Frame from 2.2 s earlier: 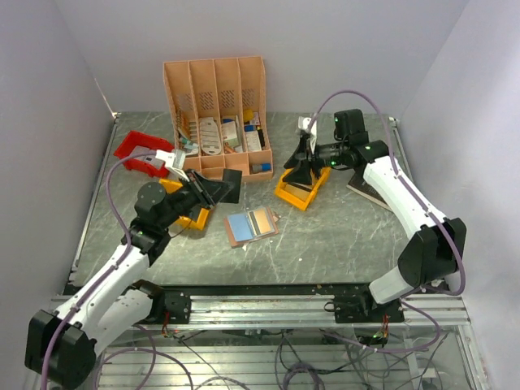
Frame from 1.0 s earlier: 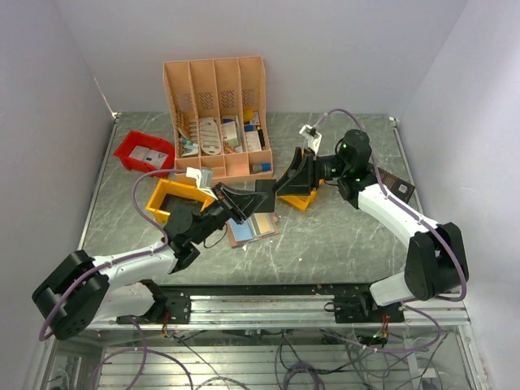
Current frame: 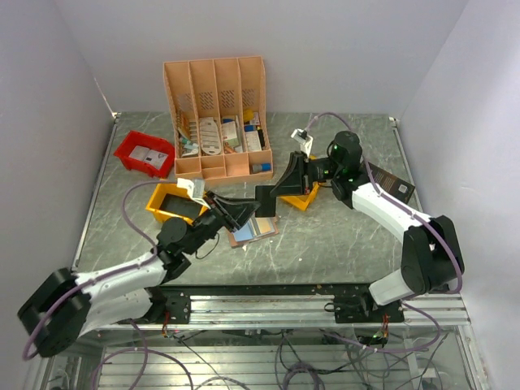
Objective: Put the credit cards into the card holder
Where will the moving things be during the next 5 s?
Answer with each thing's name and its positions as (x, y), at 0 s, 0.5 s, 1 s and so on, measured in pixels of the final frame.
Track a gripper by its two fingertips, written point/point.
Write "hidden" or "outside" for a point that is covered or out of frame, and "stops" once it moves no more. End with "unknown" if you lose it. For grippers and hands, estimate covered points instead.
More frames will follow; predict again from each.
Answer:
black credit card: (266, 201) (265, 209) (263, 215) (260, 216) (257, 218) stops
robot's left gripper: (255, 199)/(259, 202) (230, 217)/(243, 219) (237, 230)/(240, 230) (236, 228)/(239, 228) (235, 233)/(236, 233) (234, 236)/(234, 236) stops
robot's right gripper: (270, 193)/(270, 192) (270, 196)/(270, 196) (264, 209)/(264, 209) (261, 208)/(261, 208) (260, 213)/(260, 213) (259, 214)/(259, 214) (259, 215)/(259, 215) (257, 213)/(257, 213) (256, 216)/(257, 216) (259, 207)/(259, 207) (259, 212)/(259, 212)

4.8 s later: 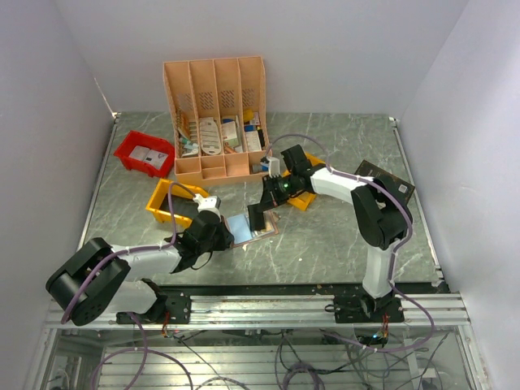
robot's left gripper: (232, 236)/(232, 236) (232, 236)/(232, 236) (232, 236)/(232, 236) (232, 236)/(232, 236) (231, 235)/(231, 235) (231, 235)/(231, 235) (231, 235)/(231, 235) (231, 235)/(231, 235) (231, 235)/(231, 235) (242, 224)/(242, 224) (273, 221)/(273, 221)
robot's right gripper: (259, 210)/(259, 210) (258, 214)/(259, 214) (257, 218)/(257, 218) (257, 217)/(257, 217) (255, 217)/(256, 217) (256, 217)/(257, 217) (257, 217)/(258, 217) (255, 218)/(256, 217) stops

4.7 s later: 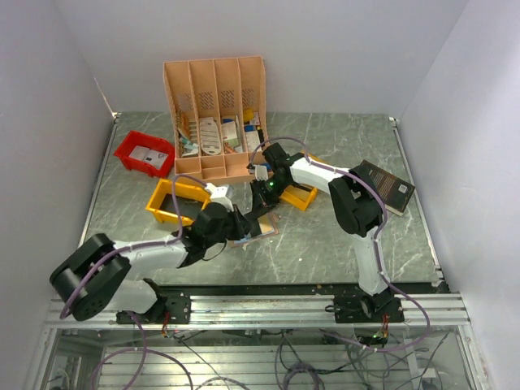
black credit card: (252, 225) hidden hidden hidden hidden hidden hidden hidden hidden hidden (237, 232)
robot's left gripper: (253, 224)/(253, 224) (270, 219)/(270, 219) (265, 220)/(265, 219) (259, 219)/(265, 216) (257, 220)/(264, 216) (250, 221)/(258, 217) (240, 224)/(251, 220) (240, 217)/(240, 217) (240, 220)/(240, 220) (225, 234)/(225, 234) (220, 237)/(220, 237)
robot's right gripper: (252, 219)/(253, 218) (252, 219)/(253, 218) (252, 219)/(253, 218) (251, 219)/(253, 218) (249, 217)/(253, 217) (252, 214)/(256, 213) (254, 212)/(259, 210) (254, 210)/(258, 209) (254, 211)/(257, 210) (245, 223)/(246, 223) (243, 226)/(244, 226)

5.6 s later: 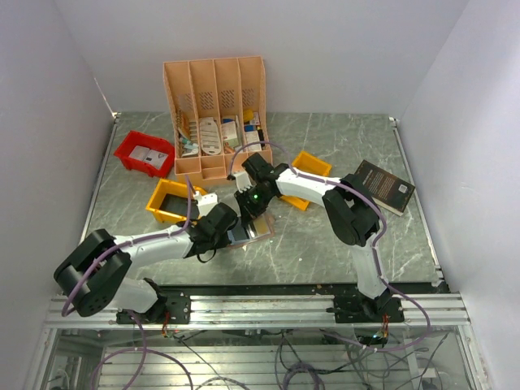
black credit card: (238, 231) (239, 230) (240, 229) (240, 227) (240, 227) (241, 227) (241, 227) (241, 227) (242, 226) (244, 224) (249, 221)
robot's left gripper: (224, 238)/(224, 238) (226, 236)/(226, 236) (227, 233)/(229, 232) (226, 232)/(228, 231) (229, 231)/(229, 231) (230, 231)/(230, 231) (232, 232)/(232, 232) (230, 232)/(234, 231) (230, 232)/(234, 230) (231, 227)/(239, 225) (245, 223)/(250, 222)
robot's right gripper: (243, 225)/(244, 225) (241, 227)/(242, 226) (246, 221)/(246, 220) (248, 223)/(249, 223) (248, 223)/(249, 223) (248, 223)/(248, 223) (248, 223)/(248, 223) (248, 223)/(248, 223) (249, 215)/(251, 214) (259, 201)/(260, 200) (265, 195)/(267, 194)

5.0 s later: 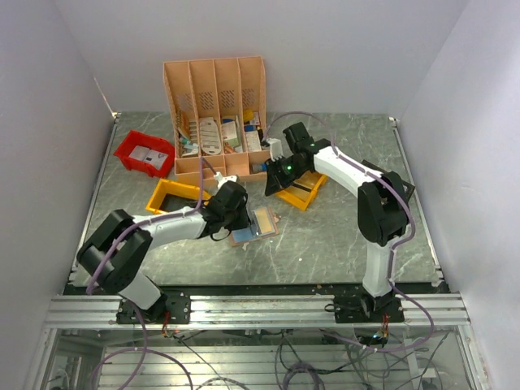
black credit card: (249, 221) (260, 221) stops
red bin with white cards: (145, 154) (145, 154) (145, 154) (145, 154) (145, 154) (147, 154) (148, 157) (147, 163) (145, 171) (144, 174) (143, 177)
robot's left gripper: (246, 223)/(250, 222) (261, 222)/(262, 222) (260, 218)/(263, 218) (246, 223)/(246, 223) (197, 185)/(207, 184) (142, 157)/(162, 152) (152, 156)/(154, 156) (155, 179)/(155, 179) (144, 192)/(144, 192) (137, 171)/(137, 171) (135, 174)/(150, 178)
robot's right gripper: (266, 194)/(268, 193) (271, 188)/(272, 187) (269, 193)/(269, 192) (270, 215)/(270, 214) (268, 220)/(267, 217) (268, 213)/(267, 210) (272, 210)/(271, 208) (274, 211)/(273, 209) (278, 209)/(277, 206) stops

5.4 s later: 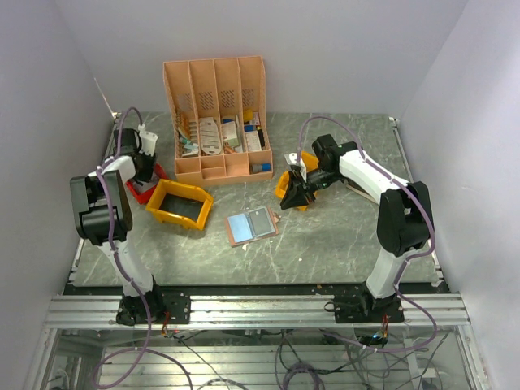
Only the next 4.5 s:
red bin with white cards: (143, 179) (144, 181) (147, 184) (149, 187) (151, 187) (151, 185) (152, 185) (153, 185) (150, 182) (147, 179)
yellow bin with black cards: (180, 204) (181, 206) (184, 209) (188, 212) stops
robot's left gripper: (137, 175)/(149, 178) (155, 184)/(155, 184) (160, 188)/(162, 188) (145, 185)/(153, 188) (143, 184)/(153, 188) (141, 181)/(146, 184) (141, 180)/(149, 183) (141, 182)/(149, 185) (141, 177)/(147, 179) (137, 173)/(142, 175)

